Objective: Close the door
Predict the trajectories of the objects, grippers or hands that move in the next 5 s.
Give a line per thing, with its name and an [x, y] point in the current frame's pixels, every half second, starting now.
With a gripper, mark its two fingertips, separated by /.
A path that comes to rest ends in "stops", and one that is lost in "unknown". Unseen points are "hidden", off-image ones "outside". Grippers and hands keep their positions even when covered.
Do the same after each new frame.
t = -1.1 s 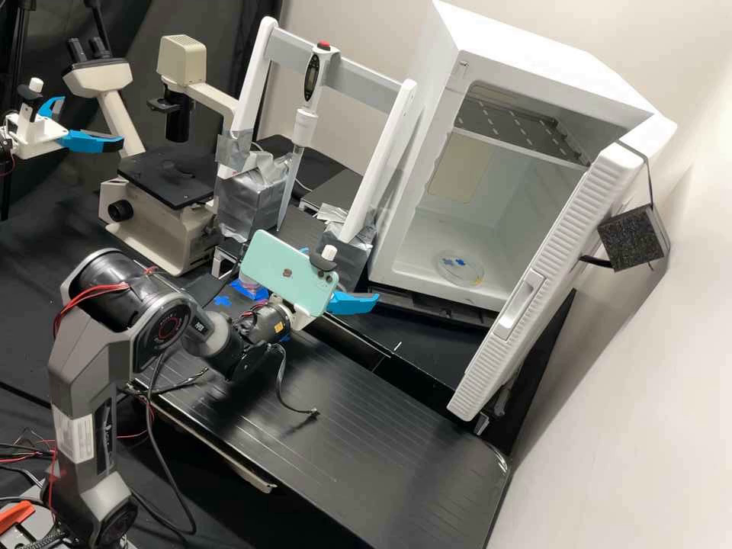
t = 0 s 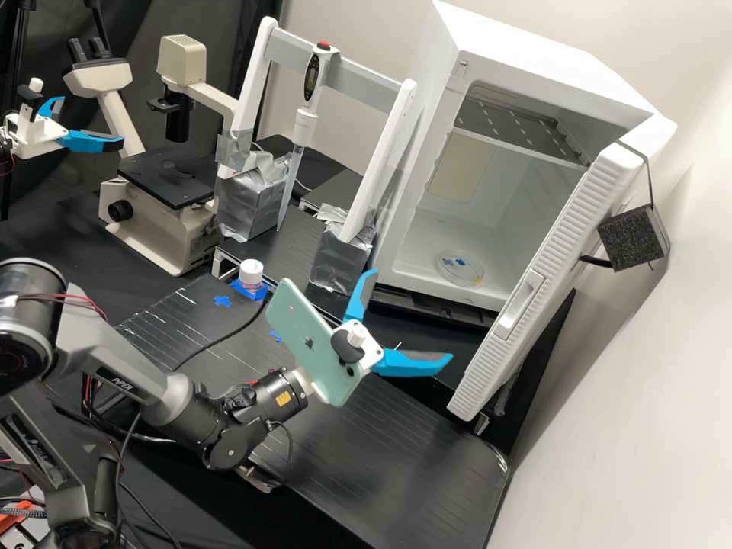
white incubator door: [563, 261] [562, 260] [561, 259] [554, 252] [540, 237] [539, 236] [547, 244] [560, 260] stops
robot's right gripper: [445, 363]/[363, 268] [499, 419]/[429, 302] [514, 389]/[437, 288] [496, 366]/[418, 269] [445, 304]/[351, 224] [428, 303]/[333, 227] [456, 366]/[372, 264] [503, 384]/[428, 288] [509, 395]/[434, 295] [525, 402]/[451, 302] [523, 391]/[447, 295]

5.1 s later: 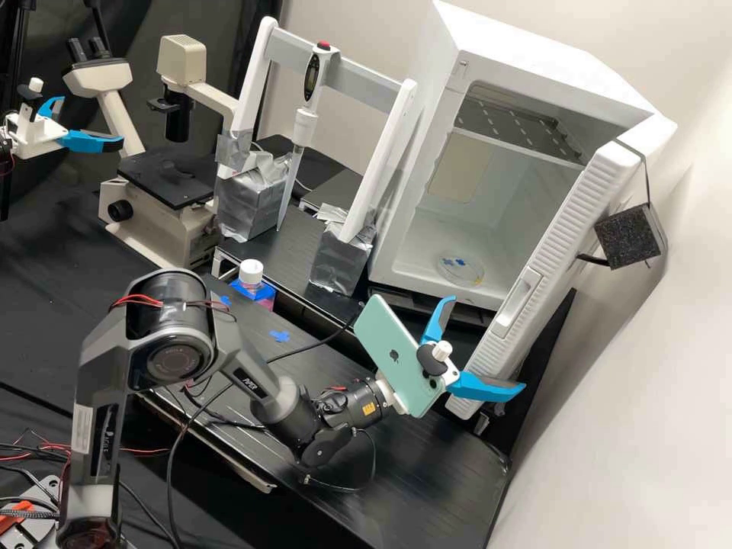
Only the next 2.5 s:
white incubator door: [560, 260] [542, 240] [522, 218] [518, 212] [514, 206] [510, 200]
robot's right gripper: [521, 390]/[444, 294] [468, 340]/[382, 258] [428, 292]/[332, 226] [421, 248]/[320, 194] [423, 240]/[322, 190] [407, 262]/[311, 200]

